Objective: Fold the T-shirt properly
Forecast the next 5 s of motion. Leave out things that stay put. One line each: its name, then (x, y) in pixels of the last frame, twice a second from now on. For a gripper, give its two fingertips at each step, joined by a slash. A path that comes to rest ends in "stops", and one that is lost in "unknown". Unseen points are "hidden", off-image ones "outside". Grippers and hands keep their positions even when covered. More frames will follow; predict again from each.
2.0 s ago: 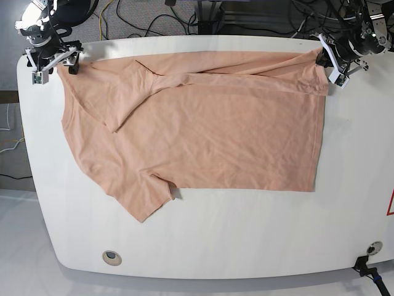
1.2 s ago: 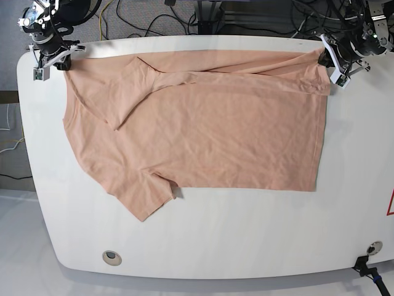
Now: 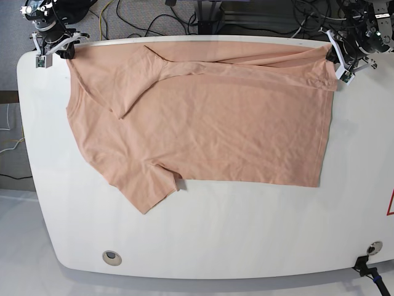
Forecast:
robot's left gripper: (329, 60)/(328, 60) (343, 67)/(329, 57) (351, 96)/(335, 86) (359, 139)/(343, 129) (349, 166)/(334, 161) (334, 177)/(320, 173) (329, 177)/(315, 173) (329, 179)/(315, 176) (331, 173)/(318, 172) (317, 179)/(303, 177) (310, 177)/(309, 177)
robot's right gripper: (68, 60)/(66, 60) (71, 62)/(57, 61) (66, 81)/(50, 81) (80, 113)/(64, 113) (90, 156)/(75, 156) (96, 168)/(82, 166) (99, 172)/(87, 169) (116, 171)/(103, 169) (120, 171)/(108, 169) (120, 171)/(108, 169) (114, 169)/(113, 168)

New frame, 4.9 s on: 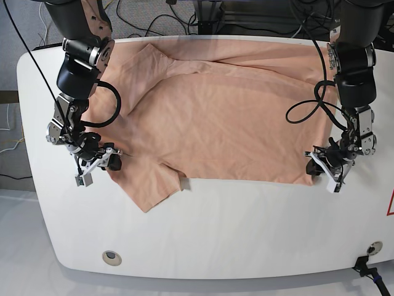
peach T-shirt: (199, 113) (199, 112) (200, 107) (198, 94) (196, 83) stops
robot's left gripper: (311, 177)/(309, 176) (313, 174)/(313, 174) (320, 171)/(320, 171) (314, 146)/(313, 145) (350, 130)/(349, 130) (350, 117)/(350, 117) (340, 139)/(336, 138) (328, 143)/(320, 140) (324, 142)/(311, 138) (314, 147)/(300, 142) (305, 146)/(298, 143)
robot's right gripper: (117, 170)/(110, 169) (112, 166)/(112, 166) (99, 166)/(98, 166) (81, 140)/(80, 140) (91, 109)/(91, 109) (100, 93)/(92, 96) (98, 97)/(82, 103) (101, 132)/(85, 136) (105, 130)/(90, 133) stops

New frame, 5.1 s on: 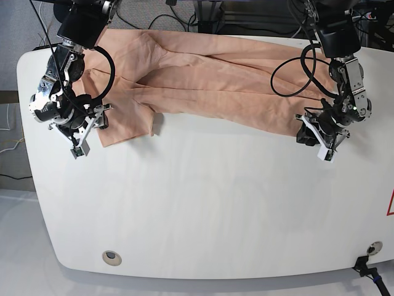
peach T-shirt: (196, 81) (197, 81) (198, 78) (198, 76) (199, 76) (199, 76) (199, 75) (200, 73) stops
robot's left gripper: (305, 146)/(298, 143) (303, 141)/(302, 141) (315, 129)/(313, 128) (329, 109)/(328, 109) (320, 104)/(311, 99) (327, 104)/(314, 97) stops
robot's right gripper: (106, 130)/(90, 133) (106, 130)/(90, 133) (108, 129)/(93, 133) (109, 129)/(94, 133) (127, 139)/(109, 141) (134, 139)/(116, 142) (147, 135)/(141, 136) (137, 127)/(137, 127) (137, 81)/(137, 81) (140, 50)/(139, 51) (140, 37)/(127, 48)

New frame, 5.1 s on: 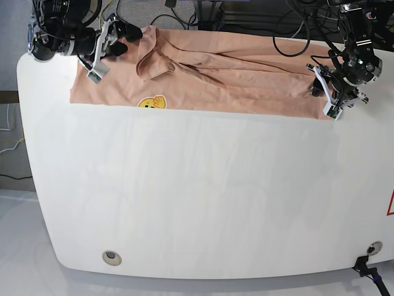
peach T-shirt: (202, 72) (202, 72) (202, 72) (202, 72) (202, 72) (202, 71) (201, 70) (201, 70) (200, 72) (198, 82) (197, 98)
robot's left gripper: (326, 106)/(313, 99) (326, 106)/(313, 99) (326, 107)/(313, 100) (323, 107)/(310, 100) (323, 107)/(310, 100) (323, 107)/(310, 100) (326, 112)/(313, 105) (334, 99)/(322, 91) (331, 85)/(319, 78) (325, 89)/(313, 82) (324, 110)/(312, 104)
robot's right gripper: (140, 42)/(127, 53) (156, 67)/(142, 77) (177, 46)/(165, 55) (159, 60)/(148, 71) (153, 72)/(140, 81) (182, 39)/(170, 48) (146, 77)/(133, 86) (128, 80)/(127, 80) (121, 68)/(120, 68) (119, 84)/(119, 84) (109, 104)/(109, 104)

